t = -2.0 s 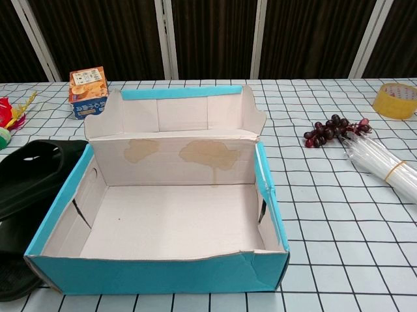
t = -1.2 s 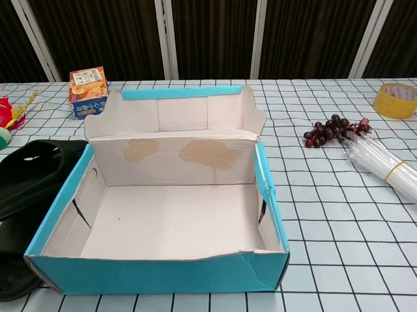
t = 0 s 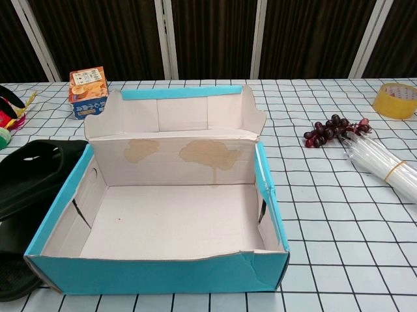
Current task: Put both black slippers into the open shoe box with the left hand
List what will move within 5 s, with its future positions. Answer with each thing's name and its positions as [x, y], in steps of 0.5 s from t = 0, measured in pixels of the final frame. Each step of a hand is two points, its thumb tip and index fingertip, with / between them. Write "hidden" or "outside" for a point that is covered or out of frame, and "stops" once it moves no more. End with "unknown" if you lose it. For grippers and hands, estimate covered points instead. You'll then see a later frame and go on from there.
black slipper: [23, 181] [23, 181] [23, 181] [23, 182] [21, 185] [18, 181] [13, 178] [0, 103] hidden [114, 34] [165, 104]
black slipper: [33, 228] [33, 228] [33, 228] [33, 229] [33, 233] [33, 234] stops
left five-fingered robot hand: [0, 153]/[16, 118] [0, 155]/[47, 129] [34, 162]/[69, 140] [48, 166]/[76, 144] [45, 170]/[69, 150] [32, 171]/[57, 149] [25, 164]/[43, 145] outside outside [73, 5]/[153, 0] [139, 95]/[218, 30]

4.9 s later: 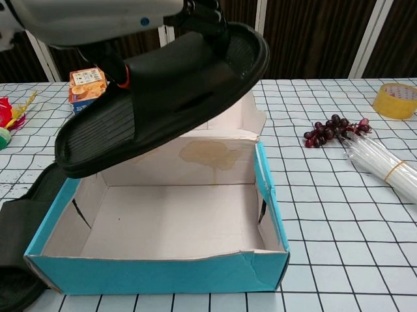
black slipper: [163, 101] [172, 117] [181, 133] [178, 154] [167, 166] [160, 170] [157, 177] [155, 189] [157, 190] [156, 187] [157, 185]
open turquoise shoe box: [166, 196] [166, 196] [166, 196] [165, 196] [155, 195] [149, 193] [147, 191] [143, 189] [147, 189] [149, 189] [152, 188]
left five-fingered robot hand: [136, 91]/[212, 29] [155, 113]/[242, 32] [167, 133]/[257, 55] [169, 155]/[251, 80] [164, 171]/[225, 105] [161, 178]/[212, 118] [163, 189]/[212, 132] [167, 198]/[214, 146] [171, 201]/[214, 149] [156, 185]/[202, 131] [152, 171]/[203, 116]

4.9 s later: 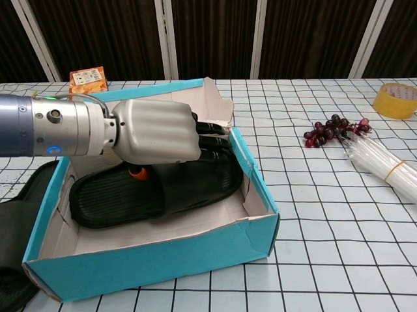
black slipper: [156, 186] [162, 180] [164, 177] [164, 177] [165, 177] [167, 175] [178, 172] [188, 172] [194, 172] stops
open turquoise shoe box: [150, 189] [160, 184] [164, 183] [164, 183] [164, 182] [166, 180] [173, 177] [183, 178] [190, 178] stops
left five-fingered robot hand: [151, 177]/[201, 123] [154, 148]/[212, 87] [114, 136]/[164, 89] [35, 166]/[56, 136] [15, 183]/[21, 158] [39, 177]/[47, 151] [61, 164]/[77, 136] [71, 170]/[92, 141] [57, 163]/[81, 131] [22, 152]/[49, 115] outside

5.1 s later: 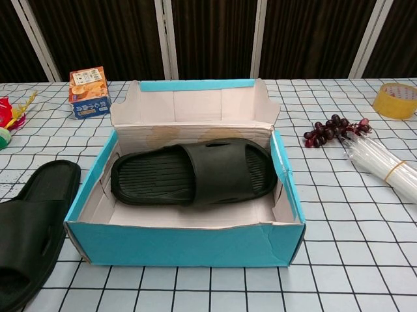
black slipper: [27, 237] [27, 237] [27, 237] [27, 237] [27, 236] [27, 235] [24, 230] [8, 113] [33, 44] [136, 95] [193, 163]
left five-fingered robot hand: outside outside [0, 224]/[8, 162] [0, 236]/[10, 167] [0, 248]/[16, 170] [0, 253]/[18, 172] [0, 251]/[15, 168] outside outside [117, 140]/[214, 64] [123, 169]/[219, 105]

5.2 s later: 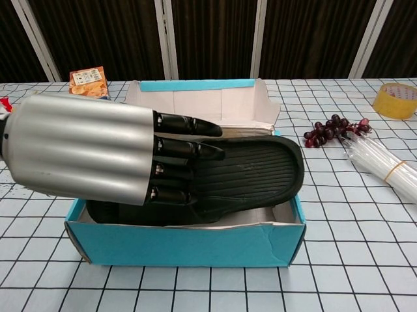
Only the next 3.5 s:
black slipper: [194, 182] [195, 190] [188, 203] [184, 205] [185, 197] [189, 187] [190, 192] [190, 192]
left five-fingered robot hand: [127, 189]/[222, 132] [137, 198]/[215, 153] [134, 212]/[202, 175] [134, 214]/[198, 184] [134, 204]/[203, 169] [126, 182]/[203, 135] [101, 149]/[178, 81] outside

